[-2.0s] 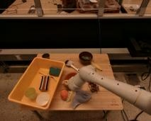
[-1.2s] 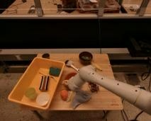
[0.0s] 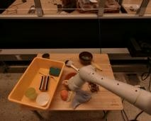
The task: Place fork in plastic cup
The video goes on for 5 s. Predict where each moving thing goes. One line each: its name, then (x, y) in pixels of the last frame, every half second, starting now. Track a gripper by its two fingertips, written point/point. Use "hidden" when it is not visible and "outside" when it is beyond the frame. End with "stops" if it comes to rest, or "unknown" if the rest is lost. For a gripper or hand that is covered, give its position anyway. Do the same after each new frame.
robot's right gripper: (66, 99)/(62, 83) (68, 96)/(64, 80) (67, 82)/(63, 66) (57, 64)/(54, 50) (56, 64)/(54, 51) (56, 72)/(53, 59) (54, 74)/(51, 60) (53, 75)/(51, 65) (50, 77)/(48, 70) (55, 78)/(54, 71) (54, 79)/(53, 72)

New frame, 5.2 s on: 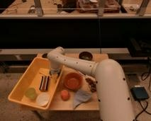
thin metal fork: (48, 76) (48, 76) (48, 76) (47, 77) (46, 78) (44, 75) (42, 72) (41, 76) (41, 81) (38, 83) (36, 85)
striped folded cloth: (44, 83) (44, 83) (44, 83) (44, 84) (45, 86) (45, 87) stops
robot's right gripper: (53, 79)/(52, 72) (53, 79)/(51, 72) (53, 79)/(51, 73) (53, 79)/(52, 74) (53, 76)/(53, 76) (53, 72)/(53, 71) (52, 66)/(52, 65) (50, 69)/(50, 68) (46, 73)/(46, 73) (43, 75)/(42, 74) (41, 76)/(40, 75)

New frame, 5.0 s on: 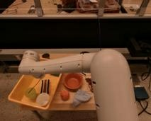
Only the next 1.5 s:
robot's right gripper: (41, 76)/(40, 75) (40, 76)/(39, 75) (44, 79)/(37, 71) (45, 80)/(35, 69)

